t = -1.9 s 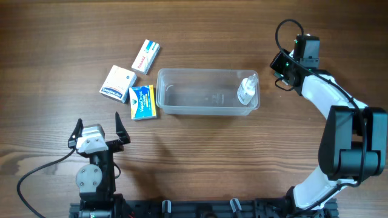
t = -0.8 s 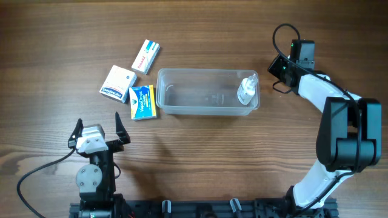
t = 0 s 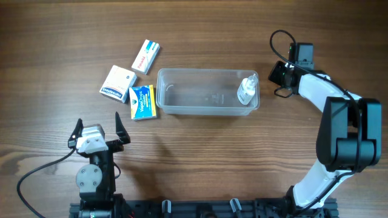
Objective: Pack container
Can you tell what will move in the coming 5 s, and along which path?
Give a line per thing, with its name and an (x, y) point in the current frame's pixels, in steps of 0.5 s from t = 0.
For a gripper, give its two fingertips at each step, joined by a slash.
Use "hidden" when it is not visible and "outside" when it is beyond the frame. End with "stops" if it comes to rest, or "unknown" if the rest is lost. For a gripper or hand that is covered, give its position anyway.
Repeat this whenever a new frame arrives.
small green box: hidden (291, 74) (291, 74) hidden hidden hidden hidden (289, 70) (244, 79) hidden hidden
robot's right gripper: (278, 75)/(278, 75) (280, 61)/(289, 63) (294, 66)/(324, 71) (282, 71)/(311, 69) (280, 74)/(303, 75) (283, 74)/(299, 75) (292, 63)/(309, 65) (279, 67)/(297, 70) (226, 77)/(244, 77) (206, 92)/(224, 90) (210, 93)/(228, 91)

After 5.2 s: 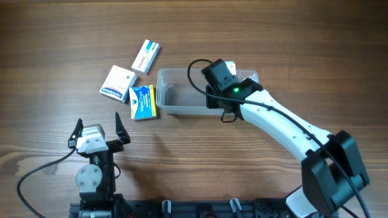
robot's right gripper: (212, 95)/(230, 94) (217, 95)/(234, 94) (219, 95)/(236, 94) (219, 95)/(236, 94) (223, 93)/(240, 92) (221, 93)/(241, 92) (219, 94)/(238, 92) (217, 96)/(223, 95) (249, 65)/(268, 67) (282, 65)/(315, 74) (282, 65)/(314, 74)

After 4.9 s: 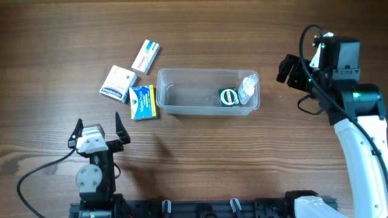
robot's left gripper: (82, 119)/(115, 113) (106, 111)/(139, 116) (108, 99)/(140, 101) (123, 101)/(149, 97) (126, 94)/(151, 92) (131, 96)/(152, 93) (139, 98)/(156, 97) (142, 99)/(158, 97) (130, 100)/(156, 97) (129, 100)/(156, 97) (129, 102)/(156, 100)

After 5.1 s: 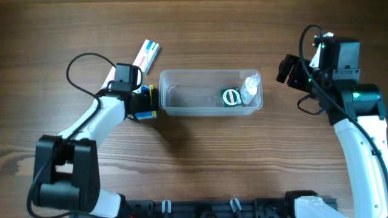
blue and yellow VapoDrops box: (142, 102) (142, 102) (142, 103) (138, 96) (144, 82) (161, 68) (184, 72) (181, 83) (181, 87) (182, 97) (182, 97)
robot's left gripper: (129, 103)/(156, 101) (130, 105)/(156, 103) (133, 104)/(153, 103) (129, 97)/(149, 96) (121, 84)/(143, 82) (140, 68)/(162, 67) (173, 75)/(194, 76) (170, 85)/(191, 86) (169, 87)/(191, 87) (166, 89)/(194, 88) (181, 81)/(184, 81)

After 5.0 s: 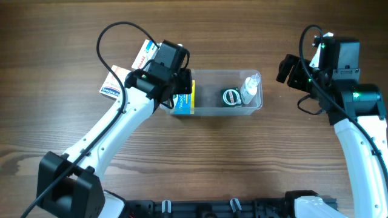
robot's left gripper: (182, 80)/(184, 80) (185, 81)/(185, 81) (183, 84)/(184, 84) (183, 84)/(184, 84) (183, 86)/(183, 86) (182, 87)/(183, 87) (181, 88)/(184, 88) (173, 76)/(174, 76) (91, 72)/(119, 62) (102, 63)/(130, 72) (110, 72)/(134, 84)

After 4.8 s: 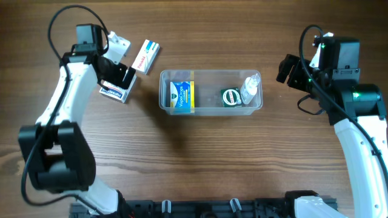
white Hansaplast box: (118, 84) (118, 84) (118, 84) (119, 84) (119, 84) (120, 84) (124, 79) (152, 64) (190, 70) (211, 82) (213, 88)
robot's left gripper: (107, 66)/(132, 79) (109, 75)/(133, 85) (110, 75)/(134, 85) (111, 76)/(134, 85) (112, 78)/(135, 87) (115, 81)/(132, 88) (116, 73)/(134, 80) (139, 56)/(160, 62) (180, 64)/(201, 68) (204, 79)/(224, 81) (203, 86)/(222, 87)

